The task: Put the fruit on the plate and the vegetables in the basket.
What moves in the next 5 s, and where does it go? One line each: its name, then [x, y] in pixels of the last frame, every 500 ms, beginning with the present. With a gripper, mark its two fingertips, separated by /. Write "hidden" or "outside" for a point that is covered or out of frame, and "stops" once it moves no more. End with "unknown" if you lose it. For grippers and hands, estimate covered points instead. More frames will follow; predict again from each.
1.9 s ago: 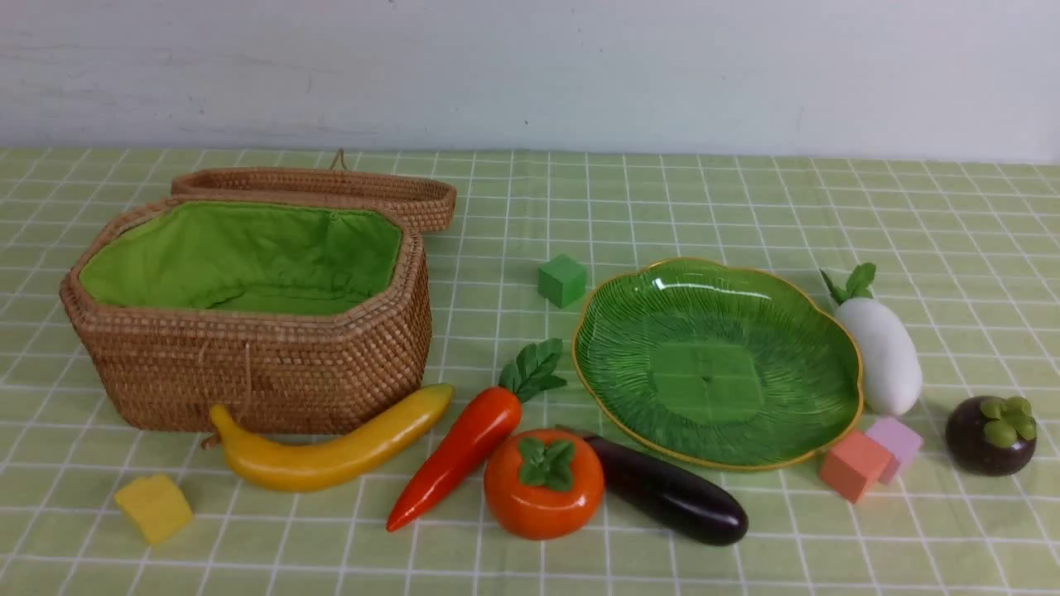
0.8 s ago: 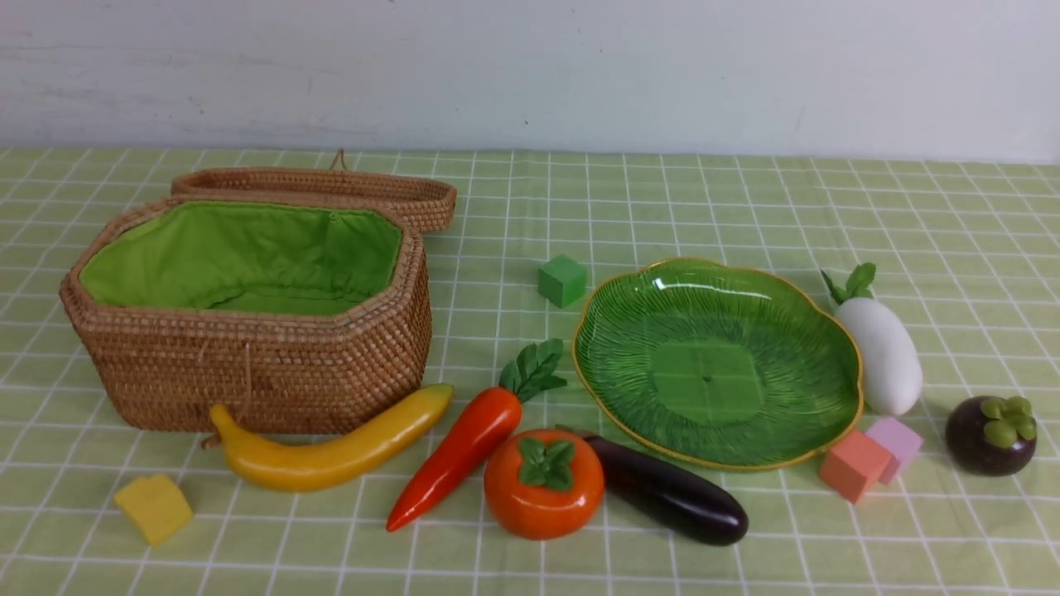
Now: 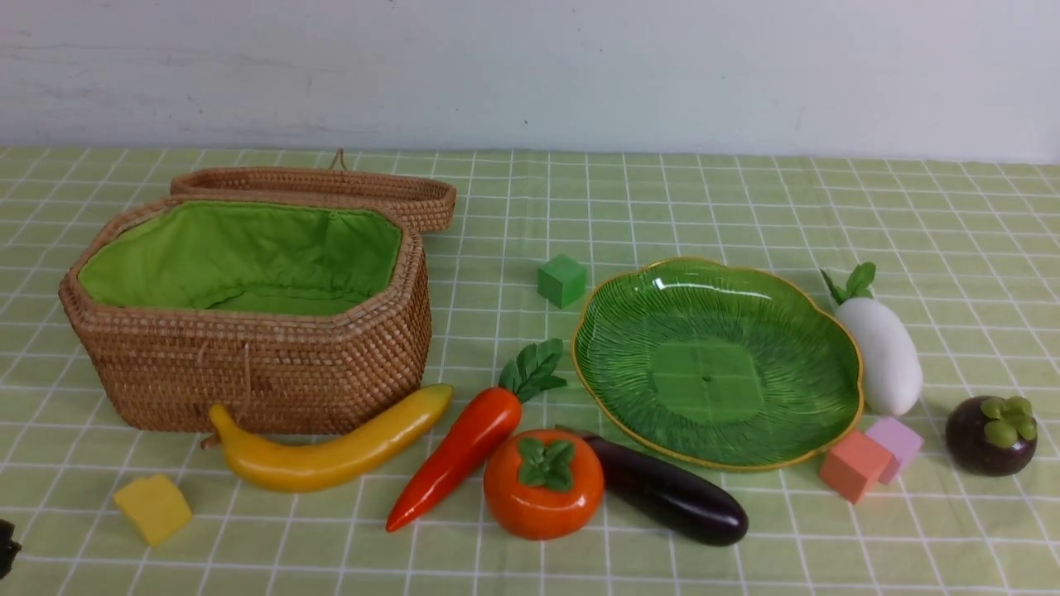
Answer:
yellow banana: [330, 452] [330, 452] [330, 452] [330, 452] [330, 452] [330, 452] [330, 452] [324, 455] [315, 459] [306, 464] [317, 458]
robot's left gripper: outside [14, 464]/[14, 464] [97, 480]/[97, 480] [204, 521]/[204, 521] [326, 522]/[330, 528] [320, 487]/[327, 500] [319, 462]/[330, 530] [310, 425]/[324, 491] [314, 464]/[322, 514] [298, 473]/[308, 514] [292, 502]/[308, 545]

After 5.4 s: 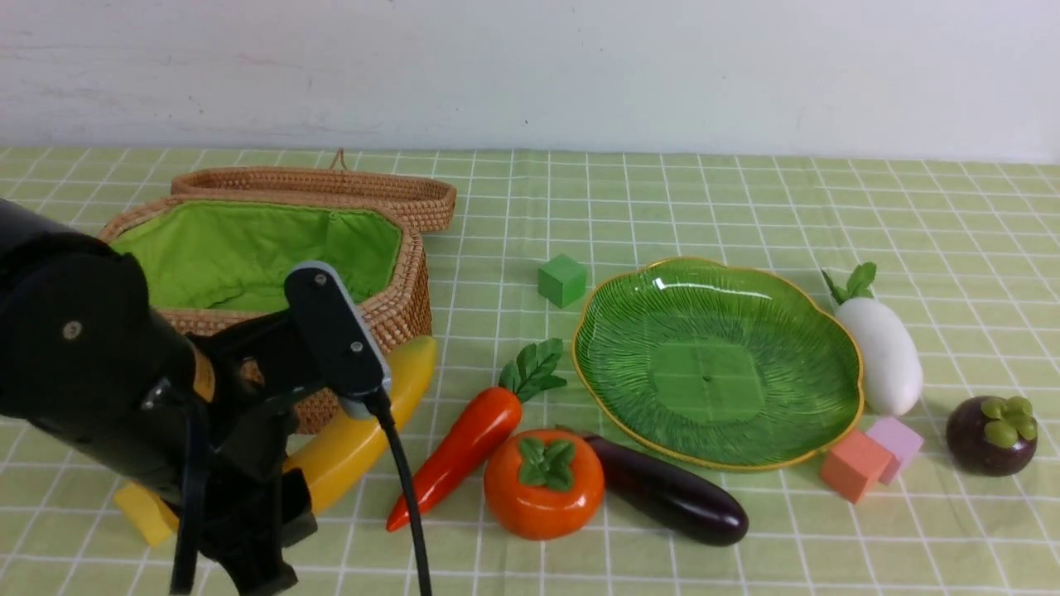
yellow banana: [325, 454] [465, 359] [606, 265] [746, 264] [735, 344] [749, 378] [757, 399] stops
orange carrot with green leaves: [475, 434] [475, 434] [475, 434] [475, 434] [475, 434] [475, 434] [475, 434] [475, 434] [468, 434] [473, 433] [513, 346]
robot's left gripper: [282, 480]/[302, 527] [330, 461]/[352, 509] [574, 318]/[600, 360] [734, 281]/[762, 312] [716, 304]/[764, 355] [676, 296]/[680, 298] [464, 443]/[464, 443] [426, 457]/[461, 486] [430, 463]/[465, 493] [424, 487]/[457, 510] [448, 441]/[479, 463]

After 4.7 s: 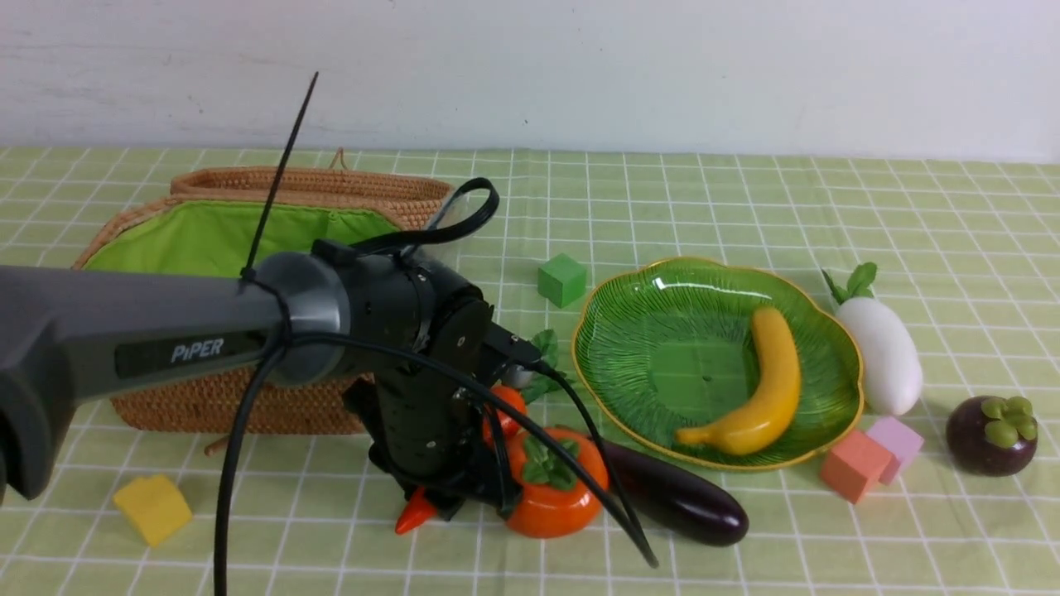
orange carrot with green leaves: [479, 432] [515, 283] [350, 186] [313, 281] [298, 320] hidden [298, 320] stops
robot's left gripper: [426, 489]/[454, 509] [443, 346]/[475, 371] [230, 204]/[258, 233] [169, 223]/[212, 263] [200, 242]/[259, 258] [523, 495]/[525, 497] [568, 477]/[613, 558] [547, 471]/[578, 535] [536, 470]/[557, 513] [536, 447]/[536, 447] [559, 481]/[596, 530]

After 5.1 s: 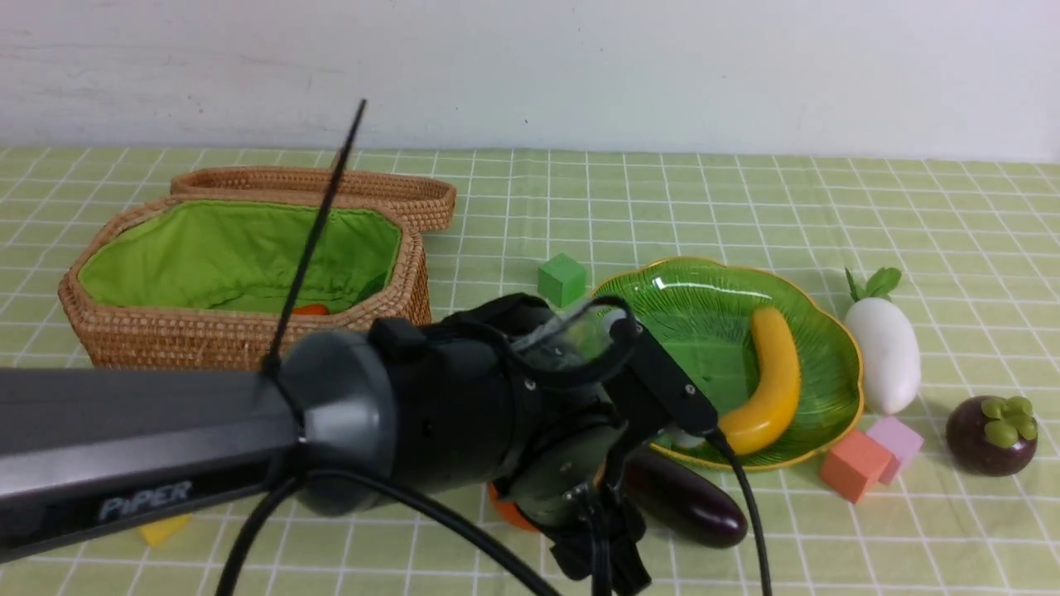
orange persimmon: [545, 480] [543, 468] [541, 456] [540, 443] [539, 428] [538, 420] [542, 422] [544, 429] [540, 437] [545, 421] [694, 312]
robot's left gripper: [557, 480]/[597, 538] [546, 457]/[585, 523] [553, 452]/[554, 453] [553, 469]/[553, 469] [552, 406]/[556, 409] [507, 371]/[559, 398] [505, 369]/[554, 399] [511, 396]/[557, 421] [503, 407]/[547, 431] [487, 391]/[531, 417] [671, 272]/[717, 295]

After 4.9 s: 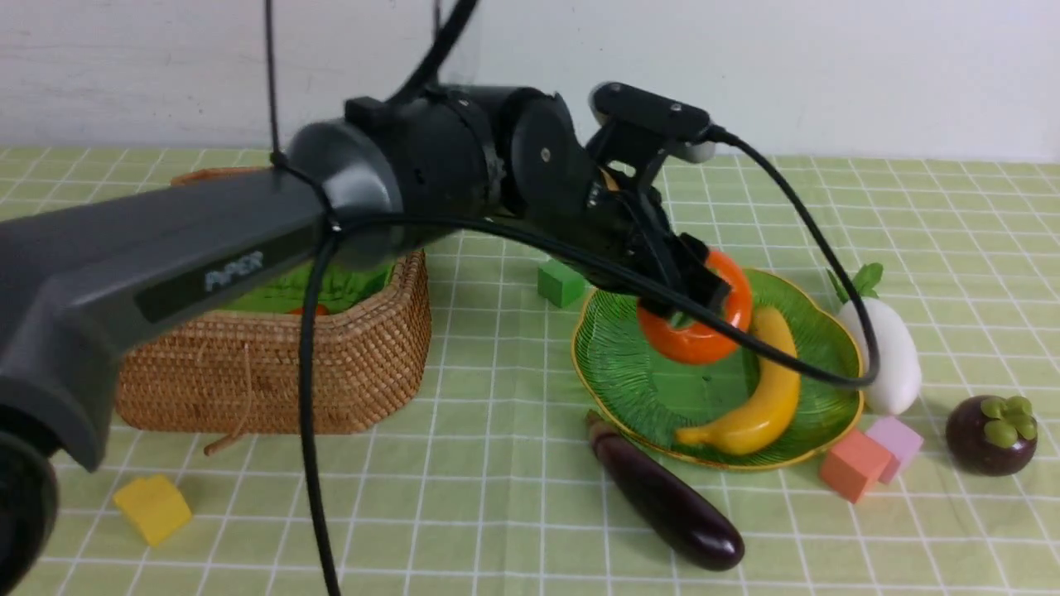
orange persimmon: [694, 308] [696, 335] [694, 344] [689, 341] [695, 336] [681, 333] stops
purple eggplant: [667, 497] [667, 497] [668, 496] [669, 494] [669, 493] [669, 493] [669, 493] [628, 422] [577, 332] [493, 282] [359, 292]
robot's left gripper: [647, 275]/[693, 297] [670, 305]/[714, 327] [659, 272]/[725, 303] [552, 230]/[552, 230] [113, 400]/[113, 400] [109, 410]/[109, 410] [114, 417]/[114, 417] [115, 425]/[115, 425] [101, 455]/[101, 455] outside outside
robot's right gripper: outside outside outside outside [842, 452]/[868, 442] [703, 529]/[748, 492] [668, 540]/[718, 494] [660, 566]/[706, 523] [648, 553]/[689, 519] [423, 240]/[468, 211] [255, 204]/[293, 171]

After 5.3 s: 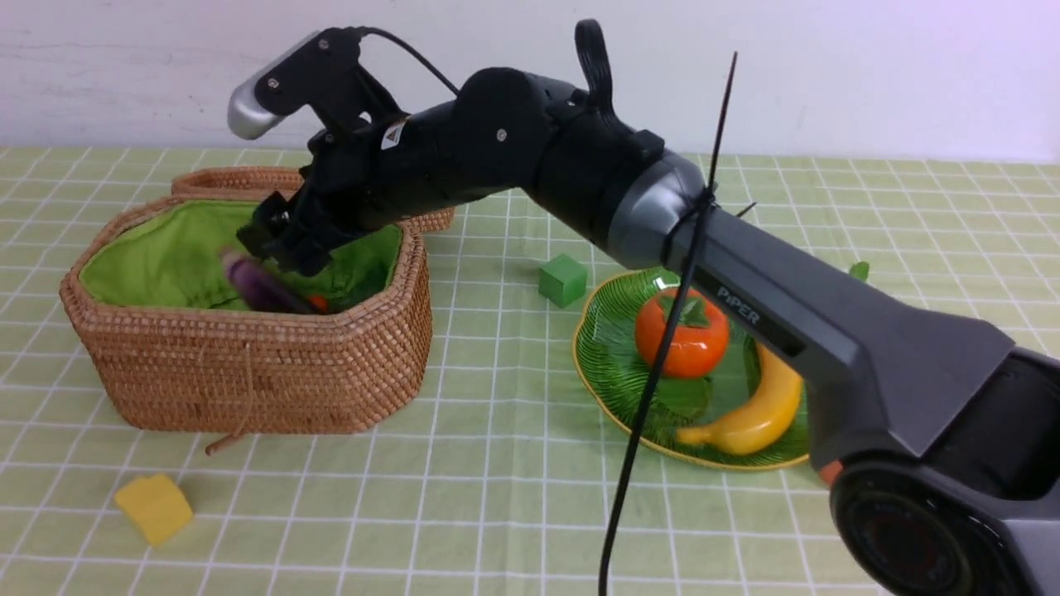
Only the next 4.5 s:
dark purple mangosteen: hidden hidden [990, 435] [990, 435] [990, 435] [999, 440] [1005, 398] [938, 326] [547, 192] [338, 192]
robot's left gripper: outside outside [145, 493]/[145, 493] [145, 484]/[146, 484] [146, 487]/[146, 488] [145, 483]/[146, 485] [144, 514]/[145, 516] [133, 518]/[134, 519] outside outside
robot's right gripper: [254, 238]/[312, 180] [427, 147]/[444, 136] [770, 153]/[770, 153] outside [959, 388]/[1047, 417] [942, 429]/[1018, 452] [949, 425]/[1023, 447] [881, 316]/[959, 328] [444, 148]/[519, 138] [258, 165]/[330, 148]

